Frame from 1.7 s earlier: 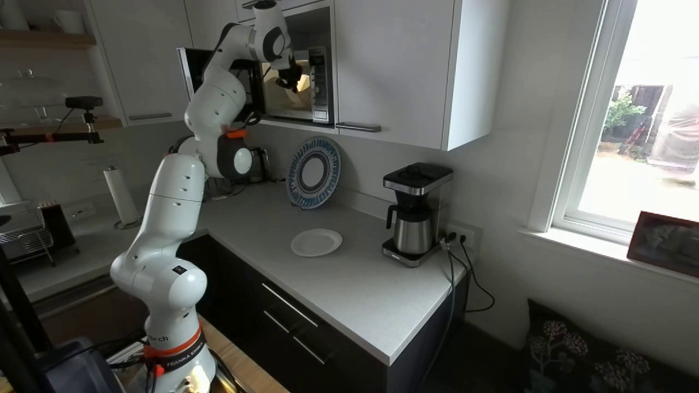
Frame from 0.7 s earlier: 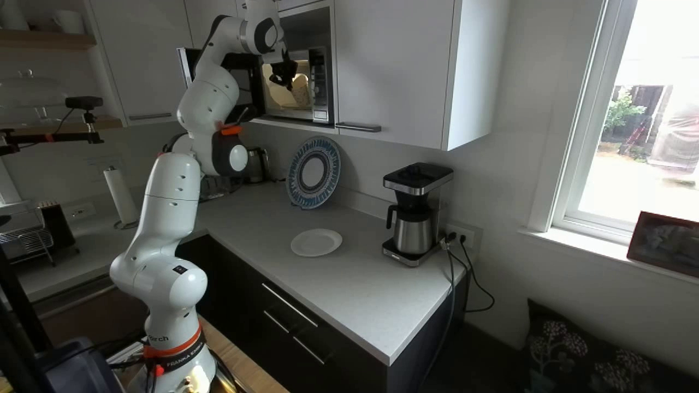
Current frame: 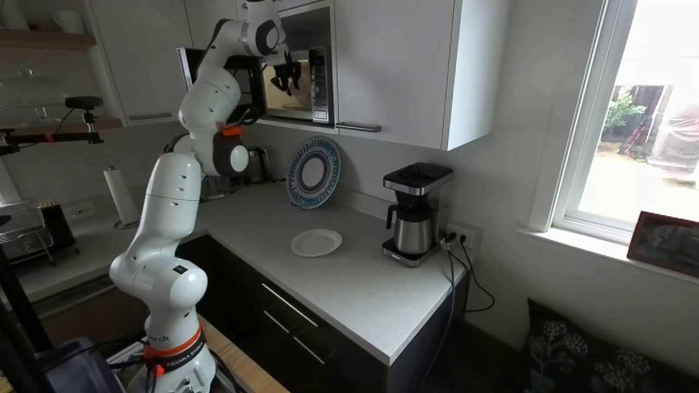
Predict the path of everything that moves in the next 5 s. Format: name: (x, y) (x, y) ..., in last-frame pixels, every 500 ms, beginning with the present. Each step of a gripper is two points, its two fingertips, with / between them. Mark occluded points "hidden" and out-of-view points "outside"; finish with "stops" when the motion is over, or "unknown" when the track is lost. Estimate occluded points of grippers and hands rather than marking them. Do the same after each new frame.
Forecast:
gripper: (292, 95)/(299, 89) (296, 97)/(302, 91) (290, 99)/(303, 86) (288, 101)/(299, 87) (292, 97)/(299, 81) (294, 97)/(300, 82) (299, 98)/(304, 83) (301, 99)/(302, 85) (303, 96)/(301, 83) (308, 97)/(307, 83) (312, 97)/(313, 83)

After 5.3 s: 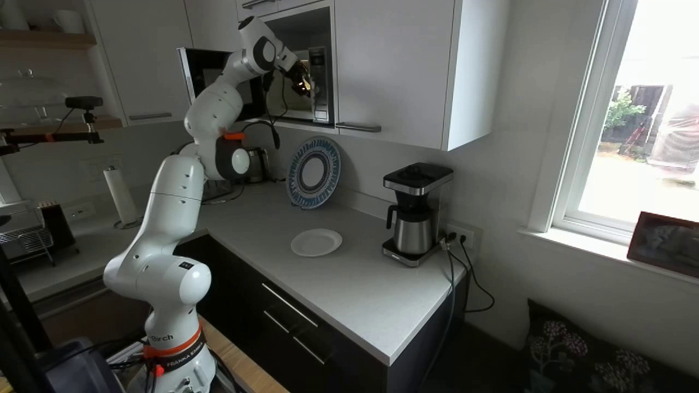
gripper: (312, 96)/(313, 84) (311, 97)/(312, 82) (311, 97)/(311, 81) (315, 94)/(313, 81) (315, 94)/(312, 81) (319, 92)/(311, 83) (319, 86)/(308, 79) (318, 84)/(306, 79) stops

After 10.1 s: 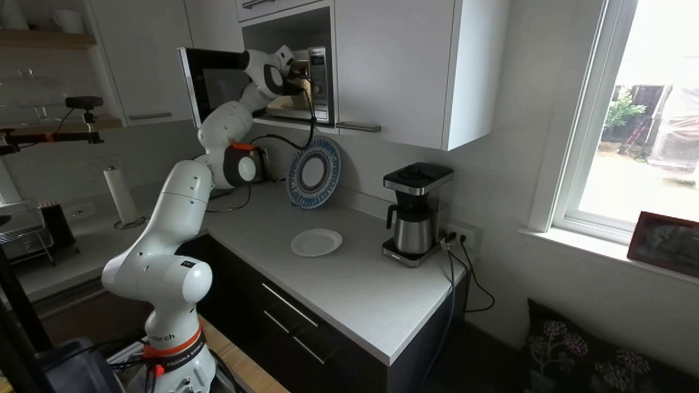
gripper: (318, 74)/(304, 76) (317, 73)/(303, 77) (316, 74)/(301, 77) (315, 78)/(302, 76) (314, 73)/(302, 71) (315, 72)/(303, 71) (312, 81)/(304, 79) (305, 80)/(301, 79) (304, 75)/(301, 76) (301, 68)/(294, 72) (286, 65)/(274, 66)

